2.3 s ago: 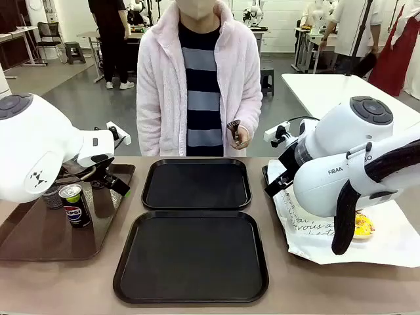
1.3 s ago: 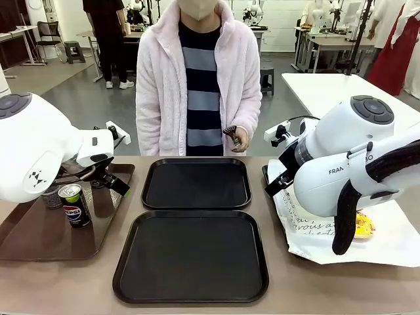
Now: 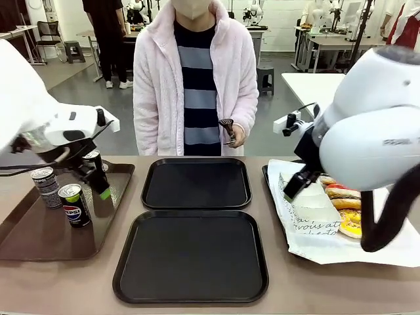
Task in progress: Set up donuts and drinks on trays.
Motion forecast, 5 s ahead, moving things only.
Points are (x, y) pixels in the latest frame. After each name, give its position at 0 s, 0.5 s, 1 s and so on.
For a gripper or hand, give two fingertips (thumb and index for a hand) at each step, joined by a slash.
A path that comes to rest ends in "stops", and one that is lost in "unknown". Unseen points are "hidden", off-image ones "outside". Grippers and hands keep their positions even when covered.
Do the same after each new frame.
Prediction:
purple glazed donut: (336, 180) (336, 180) (336, 180) (336, 180) (336, 180) (336, 180) (336, 180) (336, 180) (335, 180) (340, 169) (325, 151)
metal tongs: (228, 131) (228, 132) (225, 133) (221, 135) (218, 137) (226, 137) (250, 134) (333, 131) (354, 161) (356, 154) (328, 142)
hand on the left: outside outside outside outside outside outside outside outside outside (184, 132)/(183, 138) (235, 152)/(237, 156)
hand on the right: (232, 135)/(230, 145) (231, 135)/(229, 146) (229, 136)/(227, 146) (226, 136)/(224, 147) (223, 138)/(222, 148) (232, 137)/(232, 148) (258, 133)/(262, 146) (333, 127)/(347, 137) (355, 148)/(371, 156) (354, 146)/(366, 153) (322, 138)/(332, 146)
robot's left gripper: (107, 195)/(86, 178) (82, 203)/(61, 182) (83, 192)/(62, 183) (43, 151)/(39, 170) outside outside outside outside outside outside outside
robot's right gripper: (309, 180)/(286, 198) (332, 184)/(309, 205) (333, 182)/(311, 190) (378, 175)/(379, 155) outside outside stops

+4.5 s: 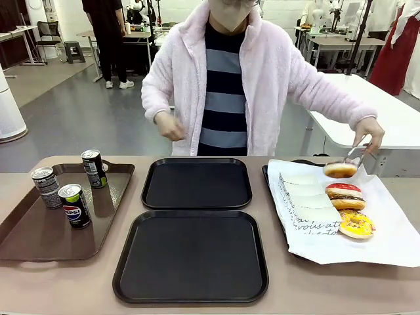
black Pepsi can: (75, 206) (75, 206) (75, 206) (75, 206) (75, 206) (75, 206) (75, 206) (75, 206) (75, 206) (73, 207) (68, 201)
purple glazed donut: (340, 169) (325, 151) (302, 132) (246, 128) (195, 143) (195, 151) (217, 175) (227, 186) stops
white paper donut holder: (299, 183) (295, 181) (274, 175) (212, 160) (193, 157) (194, 160) (217, 182) (228, 192) stops
metal tongs: (356, 154) (328, 142) (299, 131) (259, 128) (224, 136) (229, 128) (249, 127) (251, 128) (237, 127) (232, 127) (248, 129)
hand on the left: (184, 132)/(183, 138) (235, 152)/(237, 156) (260, 162)/(263, 168) (203, 145)/(202, 156) (181, 141)/(181, 153) (183, 144)/(183, 156) (204, 170)/(205, 181) (196, 160)/(196, 168) outside outside outside
hand on the right: (354, 146)/(366, 153) (322, 138)/(332, 146) (292, 131)/(298, 139) (262, 129)/(264, 137) (233, 132)/(235, 138) (238, 129)/(240, 139) (249, 127)/(250, 139) (247, 130)/(248, 142) (235, 133)/(235, 143) (229, 132)/(229, 143) (245, 131)/(247, 143)
robot's left gripper: outside outside (45, 167)/(6, 173) (81, 187)/(45, 189) (81, 187)/(45, 189) (81, 188)/(45, 190) (84, 195)/(49, 193) (87, 193)/(53, 193) (89, 199)/(55, 199) (78, 203)/(69, 203) (80, 206)/(59, 207)

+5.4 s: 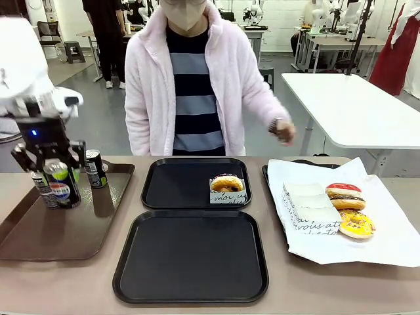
black Pepsi can: (62, 185) (55, 171) (71, 160) (119, 155) (131, 162) (108, 176) (102, 179) (103, 179) (132, 171) (141, 174) (145, 178)
red glazed donut: (343, 192) (342, 192) (340, 188) (335, 165) (325, 136) (292, 117) (244, 116) (195, 131) (212, 153) (222, 163) (228, 167)
white paper donut holder: (304, 195) (304, 195) (303, 195) (302, 196) (301, 195) (256, 161) (215, 139) (195, 140) (213, 159) (222, 169) (226, 173)
metal tongs: (278, 130) (327, 155) (354, 166) (342, 151) (323, 133) (298, 122) (264, 119) (229, 125) (254, 112) (257, 109) (251, 107)
hand on the left: outside outside (170, 149)/(166, 155) (220, 149)/(223, 154) (278, 173)/(285, 176) (242, 149)/(244, 157) (203, 128)/(203, 140) (183, 127)/(181, 138) (200, 150)/(201, 159) (188, 150)/(187, 158) (171, 144)/(168, 150)
hand on the right: (276, 129)/(283, 140) (324, 147)/(337, 158) (350, 158)/(365, 166) (336, 147)/(348, 152) (316, 130)/(326, 137) (298, 121)/(304, 131) (270, 118)/(273, 128) (236, 120)/(238, 127) (251, 115)/(257, 125) (252, 114)/(258, 125) (246, 113)/(250, 124)
robot's left gripper: (74, 179)/(50, 181) (61, 155)/(35, 158) (75, 155)/(49, 157) (133, 148)/(113, 150) (148, 157)/(128, 158) (112, 173)/(90, 173) (114, 176)/(92, 176) (116, 175)/(94, 175) (143, 167)/(124, 168) (155, 169)/(138, 169) (154, 176)/(137, 175)

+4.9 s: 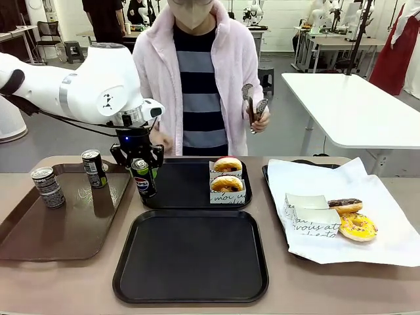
black Pepsi can: (144, 179) (150, 175) (156, 177) stops
chocolate glazed donut: (345, 207) (345, 207) (345, 207) (345, 207) (345, 207) (344, 207) (343, 204) (331, 179) (305, 145) (295, 137) (298, 131)
metal tongs: (253, 108) (242, 105) (237, 106) (262, 119) (307, 140) (356, 170) (360, 181) (338, 162) (301, 141) (290, 138) (290, 137)
hand on the left: (171, 144)/(168, 150) outside outside outside outside outside outside outside outside (200, 158)/(200, 165) (268, 189)/(274, 198)
hand on the right: (248, 114)/(253, 125) (237, 111)/(240, 122) (232, 113)/(235, 123) (260, 120)/(266, 131) (305, 134)/(316, 144) (354, 157)/(372, 165) (361, 168)/(377, 175) (333, 156)/(346, 163) (292, 138)/(302, 146) (280, 136)/(287, 145) (279, 134)/(285, 144)
robot's left gripper: (153, 176)/(136, 176) (160, 173)/(143, 171) (166, 175)/(149, 174) (170, 176)/(147, 173) (169, 167)/(141, 165) (159, 163)/(126, 161) (150, 168)/(115, 167) (151, 169)/(116, 167) (100, 148)/(65, 150) (61, 140)/(26, 142) (43, 141)/(6, 144)

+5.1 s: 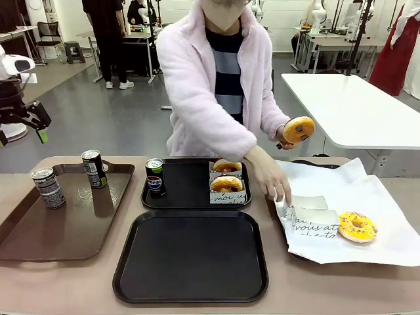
dark soda can with white print: (49, 188) (49, 188) (49, 188) (49, 188) (49, 188) (49, 188) (49, 188) (49, 188) (48, 189) (43, 187) (33, 184)
chocolate glazed donut: (299, 130) (288, 118) (268, 96) (196, 117) (196, 124) (202, 122) (224, 195) (233, 259) (231, 263) stops
white paper donut holder: (306, 207) (269, 179) (206, 131) (192, 135) (197, 135) (204, 135) (226, 211) (231, 269) stops
metal tongs: (290, 136) (285, 128) (273, 115) (228, 115) (236, 117) (260, 116) (269, 120) (271, 124) (262, 124) (247, 121) (254, 121)
hand on the left: (282, 196)/(289, 205) (250, 171)/(254, 183) (192, 121)/(192, 135) (181, 123)/(179, 134) (183, 123)/(182, 134) (186, 126)/(187, 137) (205, 193)/(206, 213) (211, 221)/(210, 237) (191, 143)/(188, 152) (168, 128)/(166, 133) (200, 146)/(201, 150)
hand on the right: (279, 134)/(284, 144) (276, 128)/(280, 138) (269, 118)/(271, 128) (234, 116)/(237, 122) (239, 117)/(240, 124) (256, 120)/(255, 131) (262, 122)/(261, 134) (262, 125)/(262, 137) (256, 129)/(255, 139) (241, 126)/(239, 137) (246, 125)/(245, 136)
robot's left gripper: (43, 142)/(7, 145) (42, 143)/(5, 146) (45, 152)/(11, 155) (55, 169)/(23, 170) (56, 175)/(24, 175) (58, 178)/(26, 179) (60, 184)/(28, 184) (63, 185)/(34, 185) (58, 189)/(38, 190) (55, 189)/(35, 189) (29, 174)/(6, 173)

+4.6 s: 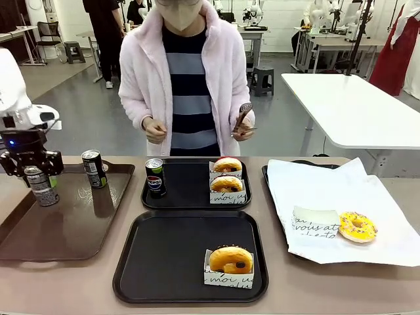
dark soda can with white print: (42, 186) (31, 183) (20, 181) (21, 182) (40, 188) (59, 194) (84, 199) (116, 203) (146, 208) (152, 216) (120, 228)
yellow sprinkled donut: (358, 227) (358, 227) (358, 227) (358, 227) (358, 229) (358, 230) (332, 211) (267, 162) (218, 134) (230, 188) (228, 222)
white paper donut holder: (316, 222) (316, 222) (316, 222) (304, 208) (274, 173) (244, 137) (224, 119) (218, 127) (217, 146) (229, 201) (226, 229)
metal tongs: (243, 121) (256, 122) (269, 122) (285, 132) (308, 156) (331, 179) (327, 179) (283, 142) (253, 111) (279, 105) (285, 108)
hand on the left: (166, 130)/(163, 135) (208, 151)/(211, 154) (251, 171)/(258, 173) (268, 174)/(277, 177) (247, 151)/(253, 156) (226, 128)/(229, 136) (211, 116)/(212, 126) (205, 121)/(206, 132) (202, 137)/(204, 149) (212, 188)/(211, 203) (207, 196)/(203, 212)
hand on the right: (238, 125)/(236, 136) (248, 125)/(248, 136) (259, 125)/(259, 136) (274, 132)/(276, 143) (295, 150)/(301, 159) (316, 168)/(326, 176) (316, 167)/(327, 174) (284, 137)/(291, 144) (261, 113)/(265, 121) (277, 112)/(279, 122) (277, 113)/(280, 123)
robot's left gripper: (52, 186)/(32, 186) (24, 174)/(1, 172) (19, 177)/outside (38, 179)/(16, 178) (81, 187)/(63, 186) (78, 195)/(60, 193) (82, 198)/(64, 195) (117, 202)/(100, 199) (155, 210)/(137, 205) (167, 219)/(150, 212) (117, 237)/(101, 225)

